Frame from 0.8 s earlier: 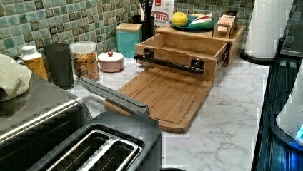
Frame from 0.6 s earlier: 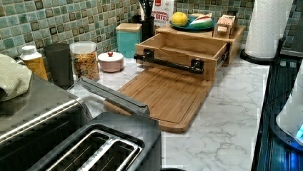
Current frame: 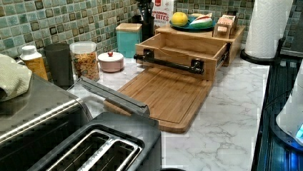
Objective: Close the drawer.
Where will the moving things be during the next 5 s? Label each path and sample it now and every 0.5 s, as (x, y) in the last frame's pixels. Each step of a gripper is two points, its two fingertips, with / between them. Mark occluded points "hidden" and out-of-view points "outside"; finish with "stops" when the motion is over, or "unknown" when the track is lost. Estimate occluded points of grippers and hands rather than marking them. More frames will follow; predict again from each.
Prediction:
wooden drawer with black handle: (181, 55) (181, 55) (181, 55) (181, 55) (181, 55) (182, 55) (184, 53) (189, 49) (195, 44) (197, 42) (197, 42)
robot gripper: (146, 25)/(149, 24) (148, 41)/(151, 40) (150, 59)/(152, 58) (151, 68)/(154, 67) (153, 74)/(156, 73) (159, 73)/(161, 72) (164, 69)/(167, 69) (172, 63)/(175, 63) (180, 56)/(182, 55) (183, 52)/(185, 52) (182, 52)/(185, 52)

